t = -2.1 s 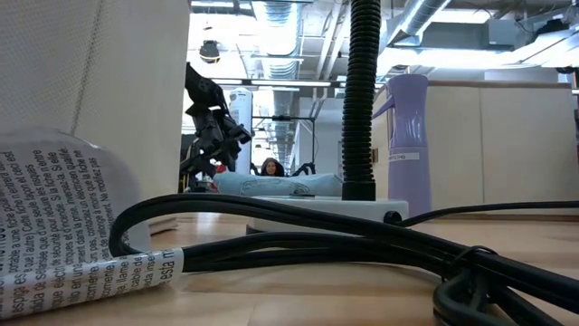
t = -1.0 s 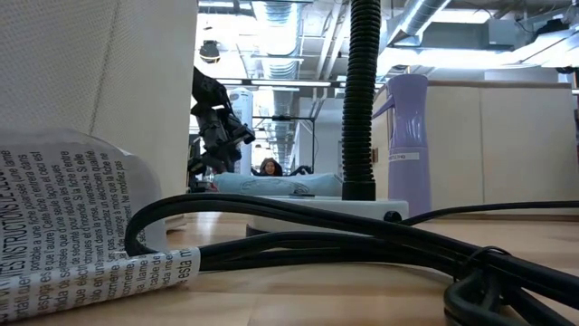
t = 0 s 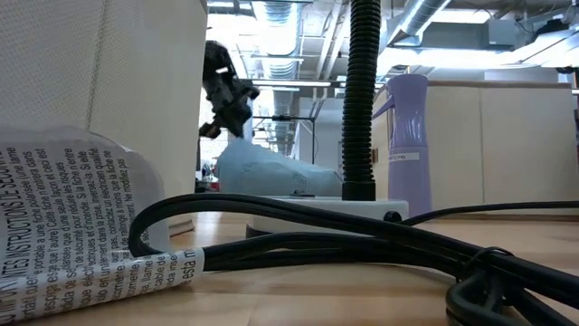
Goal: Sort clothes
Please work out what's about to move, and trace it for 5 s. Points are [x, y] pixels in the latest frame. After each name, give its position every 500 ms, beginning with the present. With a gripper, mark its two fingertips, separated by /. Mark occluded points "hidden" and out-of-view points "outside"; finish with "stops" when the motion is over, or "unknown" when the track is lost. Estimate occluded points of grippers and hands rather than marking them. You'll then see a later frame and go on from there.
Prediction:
light blue jeans: [276, 177] [276, 163] [277, 140] [270, 101] [274, 88] [283, 69] [328, 62] [364, 68] [384, 76] [403, 84] [407, 86]
left gripper: [239, 139]/[243, 138] [256, 100]/[261, 98] [261, 61]/[266, 59] outside outside outside outside outside outside [362, 9]/[373, 0] [324, 55]/[336, 40]

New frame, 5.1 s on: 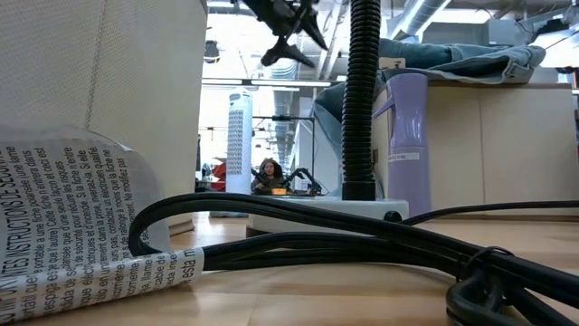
light blue jeans: [407, 86] [407, 86] [408, 86] [410, 85] [406, 79] [403, 65] [412, 51] [420, 45] [423, 57] [423, 64] [423, 67]
left gripper: [315, 67]/[327, 50] [311, 96]/[326, 75] [314, 107]/[328, 89] [327, 97]/[335, 88] [341, 62]/[345, 59] outside outside outside [409, 5]/[412, 1] [413, 9]/[415, 1] [403, 28]/[407, 15]

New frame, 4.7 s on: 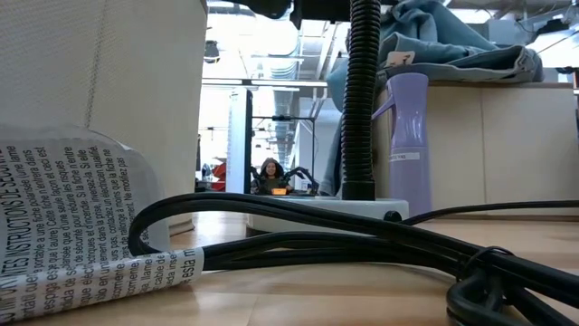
light blue jeans: [423, 65] [423, 68] [423, 72] [423, 75] [420, 77] stops
left gripper: [416, 11]/[418, 1] [394, 40]/[400, 24] [372, 68]/[382, 47] [357, 87]/[369, 62] [366, 64]/[375, 48] [376, 41]/[381, 33] [372, 37]/[379, 29] [360, 46]/[371, 31] [357, 50]/[370, 32] [392, 32]/[400, 22] [415, 17]/[418, 13]

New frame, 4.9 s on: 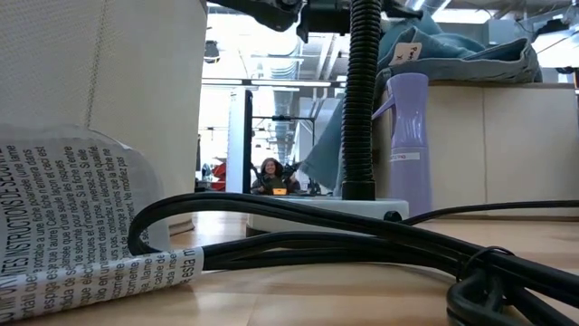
light blue jeans: [418, 76] [415, 75] [413, 77] [413, 81] [413, 81] [413, 81] [413, 81] [414, 83] [419, 90] stops
left gripper: [420, 18]/[423, 14] [395, 14]/[399, 9] [380, 12]/[384, 6] outside outside outside outside outside outside outside outside
right gripper: outside outside outside outside [373, 27]/[379, 30] [371, 38]/[378, 41] [372, 53]/[381, 56] [381, 66]/[390, 69] [420, 71]/[428, 73] [424, 52]/[430, 55] [402, 47]/[410, 49]

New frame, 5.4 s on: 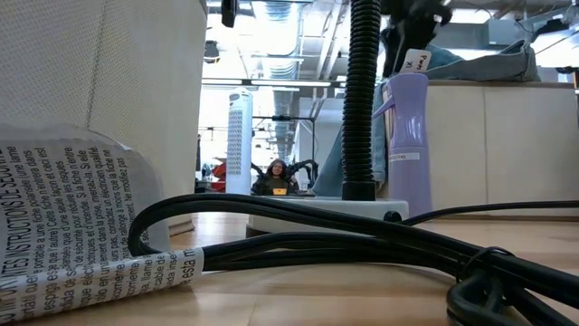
light blue jeans: [419, 92] [416, 98] [425, 83] [452, 59] [476, 65] [473, 86] [470, 92] stops
purple spray bottle: [407, 148] [407, 148] [414, 143] [470, 140] hidden hidden hidden hidden hidden hidden hidden
right gripper: [384, 78]/[396, 78] [380, 95]/[386, 96] [399, 54]/[404, 56] outside [464, 26]/[470, 28] [430, 62]/[443, 62] [417, 63]/[428, 63] [441, 48]/[450, 50] [473, 32]/[480, 35] [505, 15]/[511, 20] [500, 19]/[504, 25]

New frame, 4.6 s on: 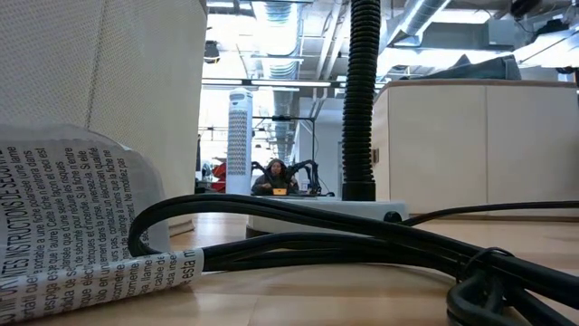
right gripper: [511, 12]/[517, 17] [497, 21]/[501, 27] [483, 31]/[485, 36] [482, 44]/[484, 49] [484, 59]/[486, 64] [486, 73]/[488, 78] stops

